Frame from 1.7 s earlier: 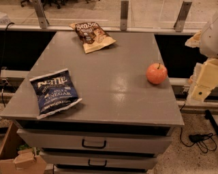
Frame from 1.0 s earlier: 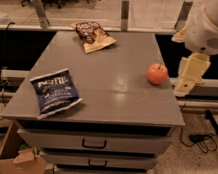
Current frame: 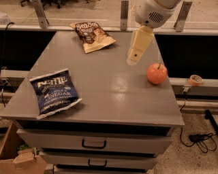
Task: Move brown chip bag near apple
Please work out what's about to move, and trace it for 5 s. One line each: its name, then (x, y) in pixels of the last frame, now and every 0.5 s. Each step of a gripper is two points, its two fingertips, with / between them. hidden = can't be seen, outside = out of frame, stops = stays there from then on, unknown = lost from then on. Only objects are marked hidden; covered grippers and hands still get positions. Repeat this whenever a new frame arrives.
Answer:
brown chip bag: (93, 37) (93, 37) (93, 37) (93, 37) (93, 37) (93, 37) (93, 37) (93, 37) (93, 36) (105, 34) (116, 31)
robot gripper: (131, 63)/(131, 12) (118, 55)/(121, 16) (105, 46)/(110, 20) (93, 40)/(101, 23) (85, 36)/(95, 23) (86, 41)/(95, 27) (88, 45)/(97, 31) (92, 47)/(99, 35) (96, 47)/(100, 41) (107, 40)/(110, 36) (119, 34)/(120, 32)

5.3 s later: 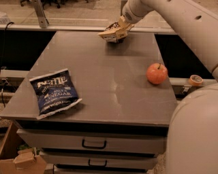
brown chip bag: (115, 32) (119, 31) (127, 31) (135, 34) (143, 37) (145, 40) (148, 43) (149, 45) (149, 47) stops
robot gripper: (118, 33)/(119, 31) (122, 34)/(124, 31) (131, 33)/(133, 31) (141, 36)/(142, 33) (149, 41)/(150, 39) (153, 46)/(154, 43) (157, 50)/(158, 47) (156, 54)/(157, 49) (156, 57)/(157, 51) (154, 60)/(156, 49) (149, 60)/(153, 43)

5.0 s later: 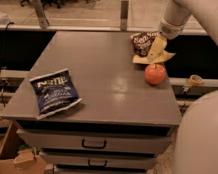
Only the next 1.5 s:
robot gripper: (149, 60)/(153, 43) (155, 39)/(159, 24) outside outside

